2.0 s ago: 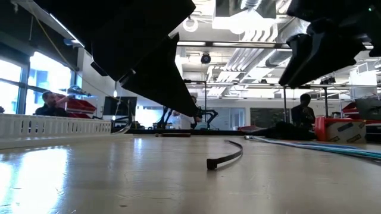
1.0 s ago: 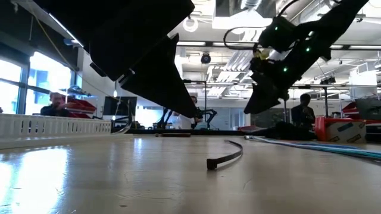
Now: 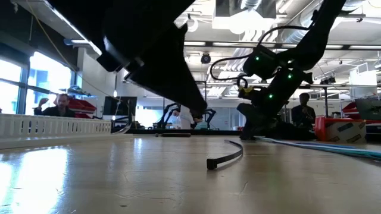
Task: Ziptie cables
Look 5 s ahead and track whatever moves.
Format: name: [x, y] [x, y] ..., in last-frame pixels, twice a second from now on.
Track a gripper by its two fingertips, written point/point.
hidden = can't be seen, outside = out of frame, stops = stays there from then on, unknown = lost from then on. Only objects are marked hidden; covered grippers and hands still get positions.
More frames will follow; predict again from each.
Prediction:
multicolored wire bundle: [338, 149] [324, 133] [339, 120] [346, 112] [350, 105] [355, 98] [356, 99] [360, 96] [356, 99] hidden hidden
robot's left gripper: [200, 104]/[204, 105] [230, 85]/[236, 84] [312, 36]/[334, 25] [309, 43]/[326, 31] [318, 31]/[338, 15] [344, 28]/outside [343, 44]/outside [347, 42]/outside [361, 34]/outside [325, 6]/[326, 6] [206, 73]/[206, 73]
robot's right gripper: [243, 138]/[243, 138] [240, 55]/[240, 55] outside outside outside outside outside outside outside outside outside

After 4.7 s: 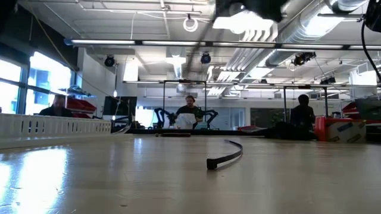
multicolored wire bundle: hidden hidden [217, 137] [214, 137] [214, 139] [213, 140] [208, 142] [204, 143] [201, 143] stops
black zip tie: [235, 154] [235, 154] [236, 154] [218, 155] [202, 156] [194, 155] [188, 155] stops
robot's left gripper: [273, 21]/[273, 21] [186, 117]/[186, 117] [161, 147]/[161, 147] [117, 136]/[117, 136] [108, 111]/[108, 111] [106, 110]/[104, 123] [105, 67]/[107, 76] [93, 57]/[95, 68] [79, 79]/[82, 79] [115, 149]/[108, 147] [139, 157]/[139, 165]
robot's right gripper: outside [307, 28]/[307, 28] [313, 83]/[313, 83] [320, 101]/[320, 101] [328, 109]/[323, 112] [329, 109]/[323, 112] [332, 90]/[327, 92] [329, 98]/[323, 102] [325, 95]/[319, 100] [314, 101]/[311, 105] [314, 106]/[310, 109]

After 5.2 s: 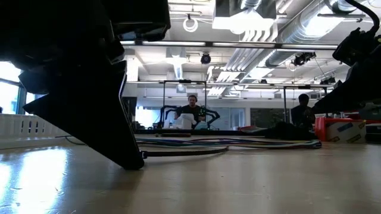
black zip tie: [188, 153] [189, 155] [186, 154] [188, 155] [230, 131] [241, 131] [249, 131] [255, 128] [260, 124] [255, 128] [252, 127]
robot's left gripper: [134, 158]/[135, 165] [113, 161]/[113, 169] [132, 163]/[132, 172] [149, 163]/[149, 164] [204, 111]/[204, 111] [230, 106]/[230, 106] [235, 103]/[235, 103] [241, 97]/[242, 98] [228, 80]/[238, 84] [247, 90]/[263, 92] [242, 91]/[258, 92]
robot's right gripper: [314, 107]/[311, 110] [315, 107]/[311, 110] [315, 107]/[311, 110] [319, 105]/[313, 109] [328, 85]/[314, 89] [285, 117]/[272, 112] [243, 119]/[234, 114] [239, 112]/[239, 112] [273, 77]/[273, 77] [251, 96]/[251, 96] [245, 93]/[245, 93]

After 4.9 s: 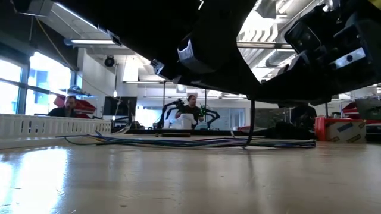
black zip tie: [251, 128] [253, 125] [255, 121] [259, 119] [267, 121] [274, 123] [277, 126] [275, 126] [275, 127] [270, 129] [266, 132]
robot's left gripper: [242, 91]/[259, 92] [244, 95]/[261, 95] [254, 110]/[271, 110] [263, 107]/[267, 107] [270, 109]/[270, 109] [286, 111]/[286, 111] [286, 111]/[286, 111] [286, 112]/[286, 112] [287, 110]/[287, 110] [281, 114]/[281, 114] [271, 125]/[271, 125]
robot's right gripper: [246, 96]/[246, 96] [246, 88]/[246, 88] [250, 78]/[250, 78] [259, 76]/[259, 76] [283, 100]/[271, 106] [283, 23]/[277, 27] [276, 54]/[276, 54] [281, 63]/[281, 63] [283, 50]/[283, 50] [259, 61]/[259, 61] [238, 119]/[239, 121]

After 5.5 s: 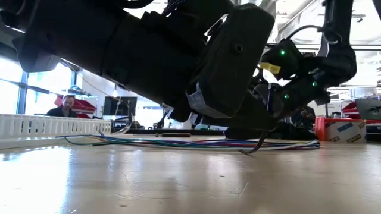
multicolored wire bundle: [198, 144] [198, 144] [198, 144] [198, 144] [198, 143] [201, 144] [204, 143] [205, 144] [206, 144] [208, 144] [210, 144]
black zip tie: [263, 134] [263, 134] [266, 132] [254, 126] [244, 113] [252, 116] [254, 117] stops
robot's left gripper: [272, 125]/[272, 125] [272, 125]/[272, 125] [275, 111]/[275, 111] [267, 98]/[267, 98] [250, 81]/[250, 81] [268, 86]/[268, 86] [271, 92]/[271, 92] [272, 92]/[272, 92] [271, 98]/[271, 98] stops
robot's right gripper: [224, 136]/[224, 142] [221, 144]/[221, 145] [220, 140]/[220, 140] [230, 112]/[230, 112] [232, 100]/[232, 100] [220, 99]/[220, 99] [226, 95]/[226, 95] [227, 101]/[227, 101] [224, 95]/[224, 95] [229, 96]/[229, 96] [227, 89]/[227, 89]

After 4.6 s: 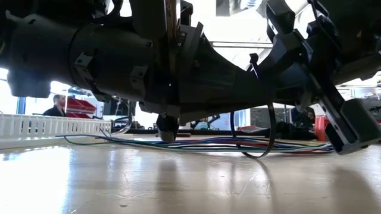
multicolored wire bundle: [208, 144] [211, 144] [213, 144] [222, 146] [228, 148] stops
black zip tie: [255, 118] [254, 118] [258, 112] [256, 131] [253, 146] [255, 145] [258, 144] [261, 144] [264, 145] [266, 146] [267, 146]
robot's left gripper: [271, 98]/[271, 98] [272, 98]/[272, 98] [276, 99]/[276, 99] [259, 66]/[259, 66] [240, 74]/[242, 72] [247, 103]/[262, 107] [243, 89]/[256, 94] [246, 96]/[258, 101] [261, 92]/[269, 94] [267, 92]/[267, 92] [265, 95]/[265, 95]
robot's right gripper: [229, 96]/[229, 96] [229, 89]/[229, 89] [240, 83]/[240, 83] [252, 73]/[252, 73] [247, 74]/[247, 74] [243, 76]/[243, 76] [242, 79]/[242, 79] [251, 75]/[251, 75] [258, 73]/[258, 73] [257, 81]/[257, 81] [277, 76]/[265, 73]

